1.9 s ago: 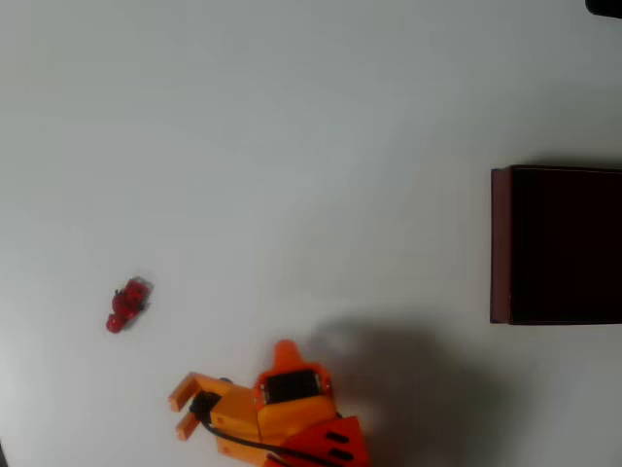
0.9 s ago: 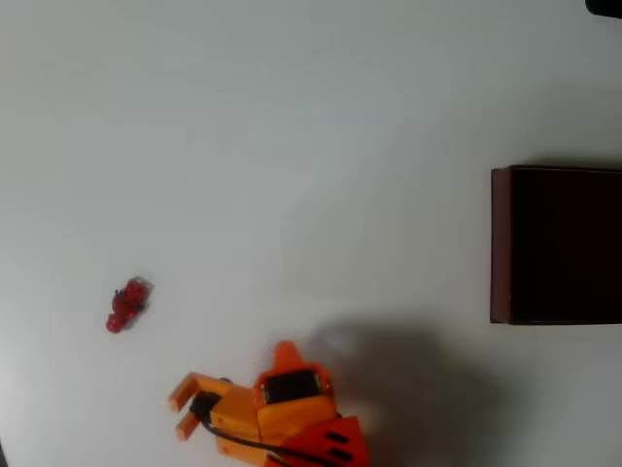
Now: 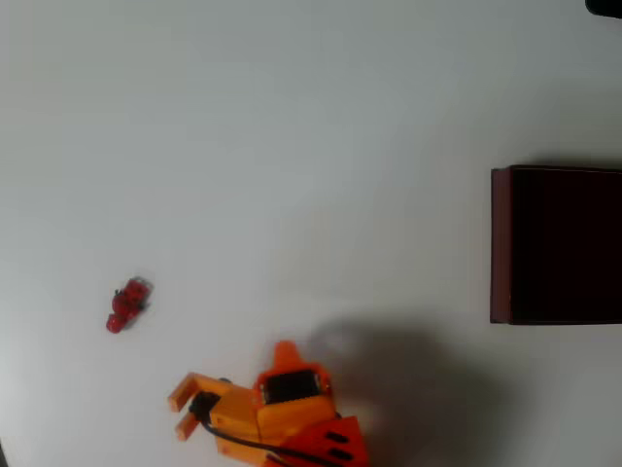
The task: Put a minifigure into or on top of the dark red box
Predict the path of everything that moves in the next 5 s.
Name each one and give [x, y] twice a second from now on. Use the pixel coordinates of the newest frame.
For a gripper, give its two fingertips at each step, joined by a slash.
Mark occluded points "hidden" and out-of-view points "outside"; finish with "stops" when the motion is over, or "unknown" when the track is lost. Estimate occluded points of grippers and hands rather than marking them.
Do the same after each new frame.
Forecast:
gripper: [284, 353]/[284, 352] [296, 361]/[306, 354] [264, 383]/[293, 382] [233, 386]/[263, 393] [226, 375]/[254, 385] [194, 374]/[224, 387] [131, 378]/[162, 392] [106, 387]/[136, 401] [79, 364]/[109, 378] [84, 364]/[114, 377] [82, 350]/[111, 364]

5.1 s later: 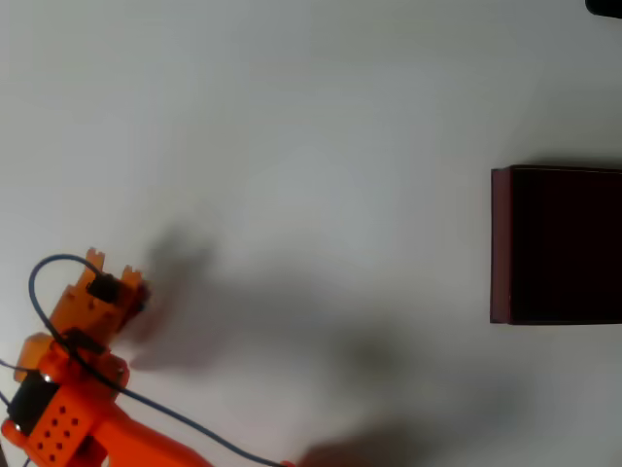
gripper: [85, 352]/[114, 365] [88, 339]/[117, 351] [95, 327]/[125, 339] [100, 321]/[131, 332] [99, 313]/[130, 324] [102, 308]/[133, 319] [108, 302]/[139, 312] [115, 293]/[146, 304] [120, 286]/[151, 296] [124, 282]/[155, 293] [117, 277]/[147, 288]

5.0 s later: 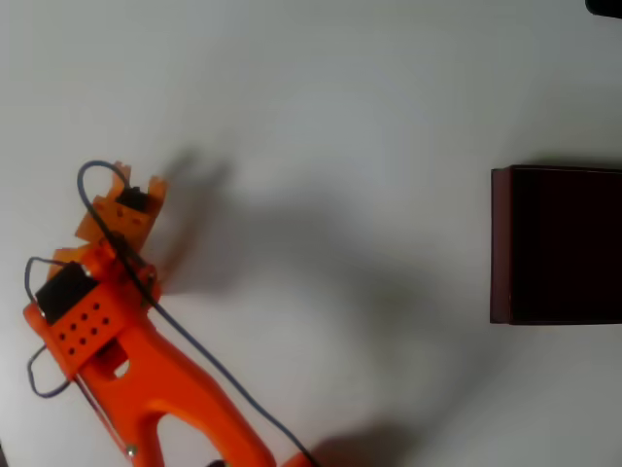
gripper: [117, 277]/[147, 288] [122, 283]/[150, 294] [125, 284]/[142, 290] [123, 288]/[135, 292] [140, 296]/[150, 299] [202, 271]/[213, 268] [292, 272]/[301, 264] [400, 251]/[409, 245] [537, 239]/[547, 234] [578, 224]/[588, 220] [567, 240]/[581, 234]

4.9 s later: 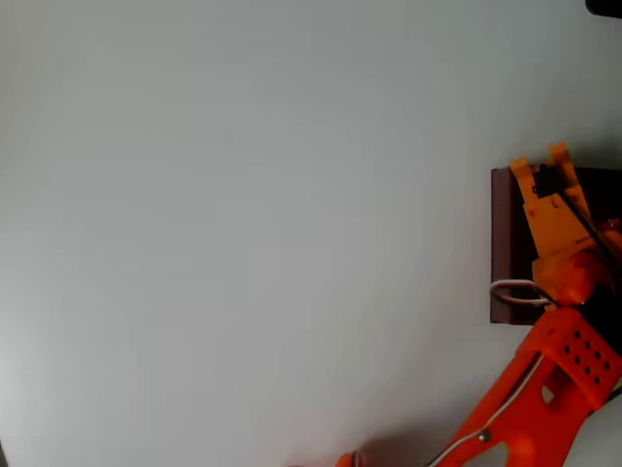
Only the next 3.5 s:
gripper: [568, 239]/[579, 235] [548, 241]/[576, 231] [443, 254]/[466, 240] [315, 289]/[318, 285] [283, 314]/[283, 314] [281, 346]/[281, 346] [281, 352]/[281, 352] [281, 352]/[281, 352]

